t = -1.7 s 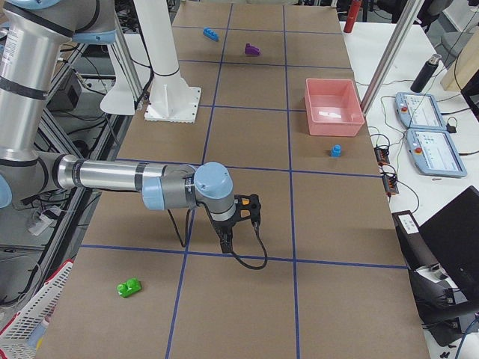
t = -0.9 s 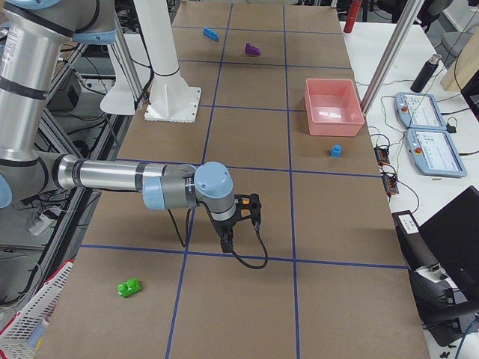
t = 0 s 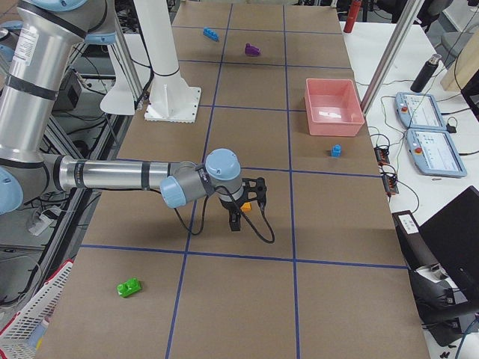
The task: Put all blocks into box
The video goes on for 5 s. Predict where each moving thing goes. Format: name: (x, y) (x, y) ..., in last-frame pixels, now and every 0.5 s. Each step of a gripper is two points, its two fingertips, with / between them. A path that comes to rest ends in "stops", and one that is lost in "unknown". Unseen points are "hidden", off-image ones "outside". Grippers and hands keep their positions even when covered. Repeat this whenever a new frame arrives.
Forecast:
orange block: (245, 206) (245, 206) (245, 206) (244, 205) (250, 198) (278, 167) (306, 136) (320, 120) (332, 108) (335, 110) hidden
robot's right gripper: (238, 199)/(239, 222) (235, 196)/(237, 216) (235, 193)/(239, 211) (235, 198)/(238, 212) (239, 199)/(240, 205) (264, 175)/(266, 182) (297, 137)/(299, 143) (324, 101)/(325, 106) (329, 101)/(330, 105) (328, 109)/(330, 114) (329, 112)/(330, 118)

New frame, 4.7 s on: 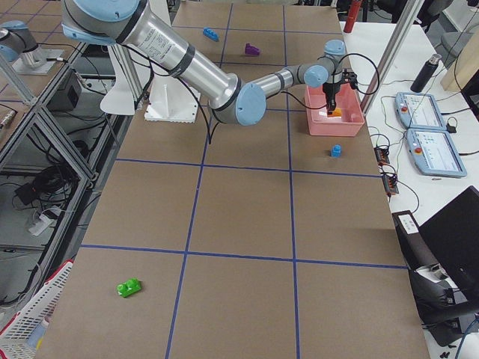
purple block: (252, 50) (252, 50) (252, 50) (252, 50) (252, 50) (252, 50) (252, 50) (252, 50) (253, 50) (258, 49) (278, 56)
robot's left gripper: outside outside outside outside (268, 16)/(263, 20) (260, 36)/(257, 41) (255, 42)/(251, 48) (252, 46)/(251, 49) (252, 46)/(251, 48) (259, 46)/(258, 48) (277, 51)/(277, 53)
robot's right gripper: (329, 112)/(330, 116) (328, 109)/(331, 119) (331, 103)/(334, 116) (325, 97)/(327, 110) (308, 114)/(311, 130) (278, 150)/(282, 166) (262, 169)/(267, 188) (262, 170)/(266, 189) (262, 169)/(267, 187) (264, 167)/(269, 185) (268, 163)/(274, 181)

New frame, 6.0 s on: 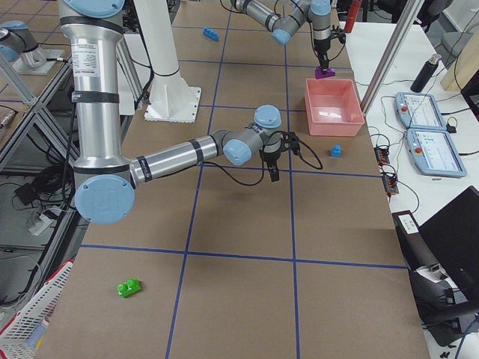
purple block: (324, 73) (326, 86) (327, 97) stops
small blue block: (335, 151) (335, 151) (335, 151) (335, 151) (335, 151) (335, 151) (335, 151) (339, 149) (344, 146) (341, 121) (338, 97)
robot's left gripper: (325, 70)/(327, 74) (329, 74)/(330, 78) (322, 72)/(324, 83) (307, 64)/(306, 73) (285, 47)/(281, 56) (281, 44)/(277, 52) stops
robot's right gripper: (269, 162)/(274, 180) (269, 162)/(274, 180) (273, 161)/(278, 179) (294, 158)/(300, 174) (319, 149)/(324, 165) (332, 139)/(334, 154) (333, 141)/(334, 155) (332, 147)/(333, 157) (343, 143)/(344, 149) (353, 112)/(352, 118) (334, 96)/(334, 101)

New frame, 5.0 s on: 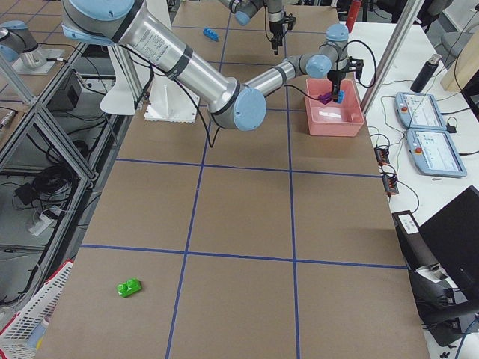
small blue block: (338, 96) (332, 101) (327, 106) (321, 111) hidden hidden hidden hidden hidden hidden hidden
robot's left gripper: (281, 45)/(277, 54) (281, 46)/(277, 54) (280, 46)/(277, 54) (280, 46)/(277, 54) (280, 46)/(276, 54) (278, 44)/(274, 53) (265, 33)/(259, 41) (250, 23)/(244, 31) (237, 23)/(231, 30) (225, 31)/(217, 38) (217, 31)/(208, 36)
robot's right gripper: (336, 96)/(335, 101) (322, 107)/(322, 112) (318, 109)/(318, 114) (319, 111)/(320, 116) (319, 110)/(320, 118) (318, 104)/(320, 117) (305, 113)/(307, 127) (276, 142)/(281, 158) (235, 176)/(239, 196) (199, 206)/(200, 229) (189, 212)/(189, 236)

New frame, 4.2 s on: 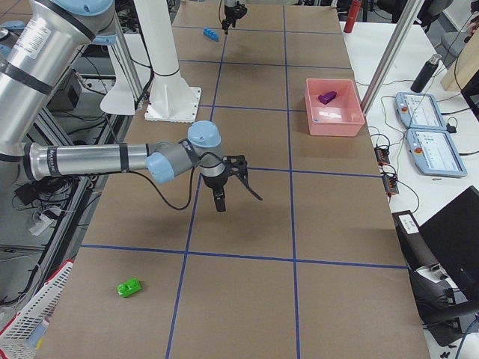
long blue block: (211, 34) (211, 34) (211, 34) (211, 34) (211, 34) (216, 36) (226, 43) (237, 49) (249, 52) (261, 55) (282, 60)
robot's left gripper: (234, 26)/(227, 33) (222, 31)/(213, 37) (216, 31)/(207, 36) (214, 33)/(207, 37) (213, 35)/(209, 37) (218, 34)/(215, 37) (230, 43)/(227, 46) (241, 50)/(239, 52) (252, 52)/(251, 55) (265, 54)/(264, 57) (286, 57)/(286, 61)
robot's right gripper: (222, 188)/(225, 208) (192, 211)/(192, 234) (189, 212)/(189, 236) (189, 212)/(190, 236) (190, 212)/(191, 235) (192, 210)/(193, 234) (197, 208)/(199, 231) (203, 207)/(205, 230) (202, 209)/(203, 232) (195, 217)/(197, 241) (189, 221)/(190, 245)

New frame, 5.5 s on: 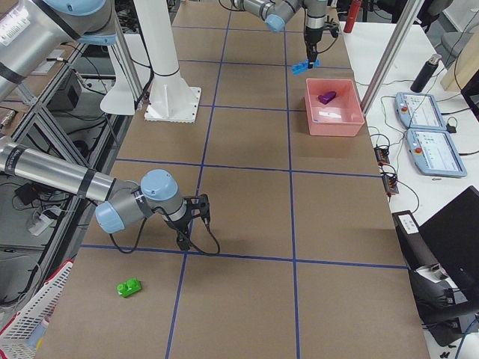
long blue block: (305, 66) (313, 72) (320, 79) (325, 89) (324, 106) stops
robot's left gripper: (311, 65)/(312, 69) (325, 76)/(327, 79) (328, 80)/(331, 83) (326, 77)/(332, 85) (322, 77)/(327, 86) (305, 61)/(305, 71) (289, 35)/(284, 44) (286, 17)/(279, 25) (285, 13)/(277, 21) stops
robot's right gripper: (188, 221)/(190, 245) (187, 222)/(189, 246) (187, 222)/(188, 245) (187, 222)/(188, 246) (185, 224)/(186, 248) (175, 236)/(176, 261) (164, 241)/(166, 265) (144, 259)/(148, 283) (127, 273)/(131, 298) (125, 274)/(129, 299) (130, 274)/(135, 299)

